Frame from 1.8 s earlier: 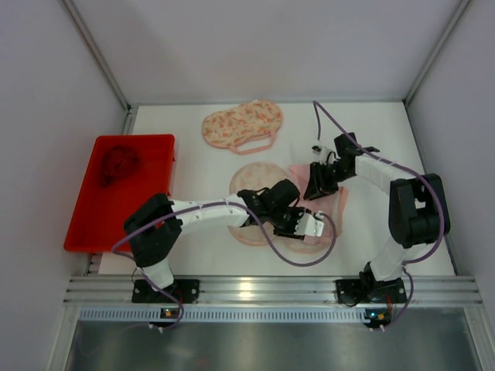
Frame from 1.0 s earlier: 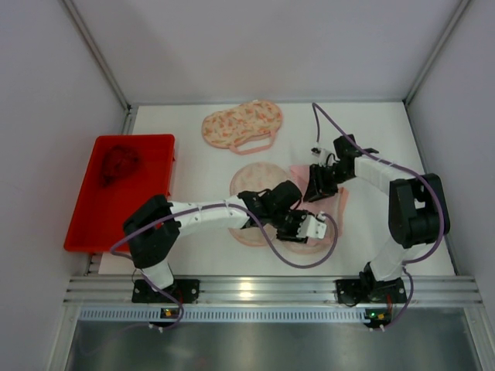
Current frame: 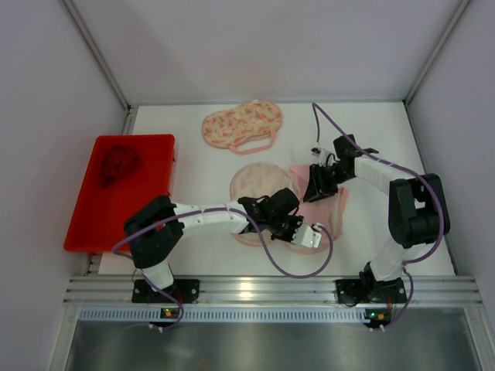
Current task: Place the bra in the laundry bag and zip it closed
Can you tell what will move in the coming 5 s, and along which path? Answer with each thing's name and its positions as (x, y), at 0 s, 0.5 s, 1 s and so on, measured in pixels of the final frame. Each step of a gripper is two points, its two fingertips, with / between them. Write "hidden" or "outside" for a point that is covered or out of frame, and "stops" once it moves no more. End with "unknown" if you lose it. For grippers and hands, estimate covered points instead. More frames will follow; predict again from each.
robot's left gripper: (296, 236)/(296, 237) (306, 221)/(306, 221) (299, 201)/(301, 208) (291, 210)/(292, 219) (290, 202)/(291, 211) (293, 224)/(291, 233) (292, 223)/(290, 232) (291, 222)/(290, 231) (291, 222)/(290, 231) (289, 235)/(286, 244) (291, 230)/(288, 239)
robot's right gripper: (304, 201)/(308, 201) (304, 202)/(308, 203) (303, 194)/(311, 194) (326, 185)/(335, 186) (342, 190)/(349, 193) (338, 191)/(344, 194) (340, 181)/(343, 182) (336, 185)/(339, 186) (333, 187)/(337, 188) (333, 188)/(333, 188) (333, 189)/(333, 189)

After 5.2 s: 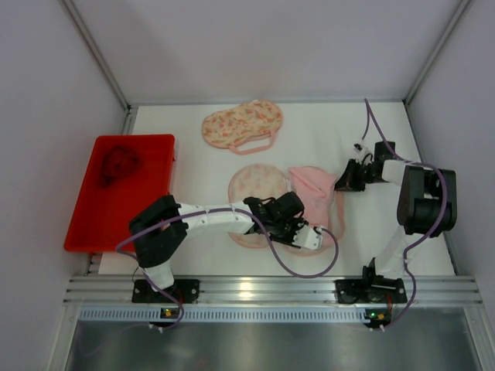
pink bra: (310, 206) (310, 206) (309, 207) (309, 211) (309, 213) (309, 213) (309, 213) (309, 213) (307, 213) (304, 211) (302, 213)
robot's left gripper: (291, 232)/(288, 239) (289, 242)/(289, 242) (292, 245)/(292, 245) (292, 250)/(292, 250) (299, 222)/(298, 231) (306, 220)/(306, 231) (309, 229)/(309, 239) (307, 233)/(307, 234) (306, 225)/(306, 225) (301, 214)/(301, 217) (272, 168)/(279, 179)
robot's right gripper: (333, 189)/(333, 189) (332, 189)/(333, 190) (332, 190)/(333, 190) (333, 190)/(333, 190) (332, 190)/(332, 190) (332, 191)/(332, 191) (332, 191)/(332, 191) (332, 191)/(332, 191) (332, 192)/(332, 192) (331, 193)/(332, 193) (333, 195)/(339, 197)

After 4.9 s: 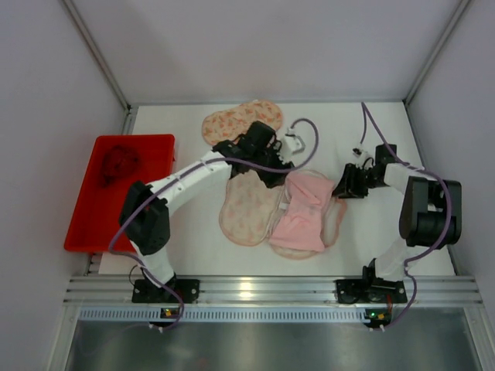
pink bra: (302, 213) (302, 213) (302, 213) (299, 212) (288, 209) (287, 209) (286, 209) (283, 207) (291, 204) (292, 204) (283, 194)
peach patterned laundry bag: (278, 209) (278, 209) (278, 209) (276, 207) (271, 199) (281, 201) (283, 205) (281, 203) (289, 200) (290, 200) (286, 192)
robot's left gripper: (277, 173)/(284, 184) (228, 178)/(238, 182) (225, 198)/(232, 200) (226, 196)/(226, 196) (229, 159)/(229, 159) (276, 179)/(276, 179) (306, 227)/(306, 227) (294, 226)/(297, 233) (263, 232)/(262, 245) (247, 244)/(247, 253) (235, 181)/(241, 186)
robot's right gripper: (332, 195)/(338, 197) (338, 191)/(344, 192) (340, 195)/(345, 196) (340, 200)/(343, 202) (340, 199)/(342, 201) (337, 204)/(338, 205) (340, 203)/(342, 204) (346, 185)/(348, 186) (336, 126)/(339, 126) (288, 143)/(291, 142) (300, 177)/(301, 176)

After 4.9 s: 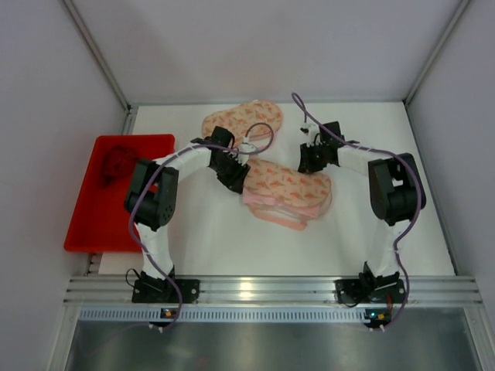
pink bra: (285, 193) (273, 199) (274, 199) (278, 198) (278, 199) (278, 199) (277, 199) (277, 199) (278, 199) (276, 194) (276, 193)
peach patterned laundry bag: (287, 191) (275, 197) (276, 197) (280, 197) (281, 200) (280, 199) (279, 199) (279, 199) (281, 199) (278, 194) (279, 193)
robot's left gripper: (237, 187)/(242, 192) (221, 176)/(229, 178) (233, 200)/(238, 199) (259, 180)/(264, 180) (247, 183)/(253, 185) (249, 189)/(254, 191) (254, 187)/(263, 190) (257, 189)/(263, 191) (261, 190)/(261, 190) (255, 189)/(255, 189) (258, 188)/(258, 188)
robot's right gripper: (298, 172)/(300, 171) (295, 198)/(296, 198) (306, 186)/(308, 186) (300, 213)/(302, 213) (301, 203)/(303, 202) (291, 199)/(292, 199) (288, 202)/(290, 201) (289, 195)/(294, 195) (308, 202)/(322, 206) (308, 202)/(319, 208) (300, 200)/(304, 205)

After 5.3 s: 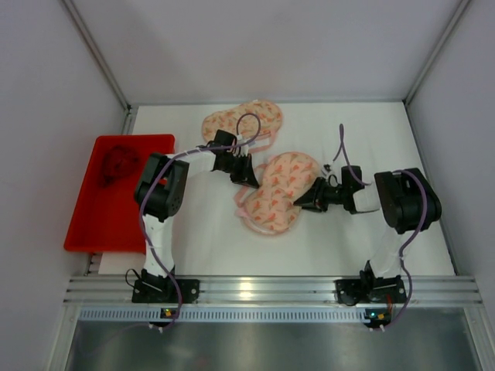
peach patterned laundry bag: (279, 192) (280, 191) (280, 189) (281, 188) (281, 188) (280, 187) (275, 191) (273, 186) (271, 186) (260, 198) (259, 204)
robot's left gripper: (258, 187)/(258, 187) (244, 169)/(252, 173) (285, 224)/(279, 236) (301, 230)/(293, 239) (299, 222)/(290, 230) (292, 229)/(292, 229) (280, 244)/(280, 244) (293, 236)/(293, 236) (293, 230)/(293, 230) (287, 249)/(287, 249) (293, 237)/(293, 237)
robot's right gripper: (294, 203)/(295, 205) (299, 198)/(299, 198) (300, 200)/(300, 200) (300, 200)/(300, 200) (300, 200)/(300, 201) (299, 198)/(299, 198) (298, 199)/(298, 199) (296, 192)/(310, 201) (297, 211)/(299, 213) (301, 205)/(301, 205) (303, 199)/(314, 207)

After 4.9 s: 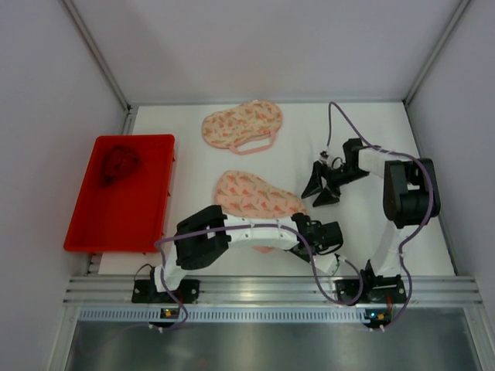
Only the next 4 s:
robot's left gripper: (292, 241)/(292, 241) (296, 231)/(296, 231) (302, 214)/(293, 239) (256, 198)/(266, 225) (278, 209)/(284, 236) (276, 206)/(283, 231) (278, 201)/(283, 226) (284, 199)/(288, 225) (285, 202)/(288, 228)
robot's right gripper: (302, 198)/(313, 205) (297, 210)/(305, 218) (296, 216)/(296, 216) (295, 215)/(295, 215) (295, 217)/(295, 217) stops

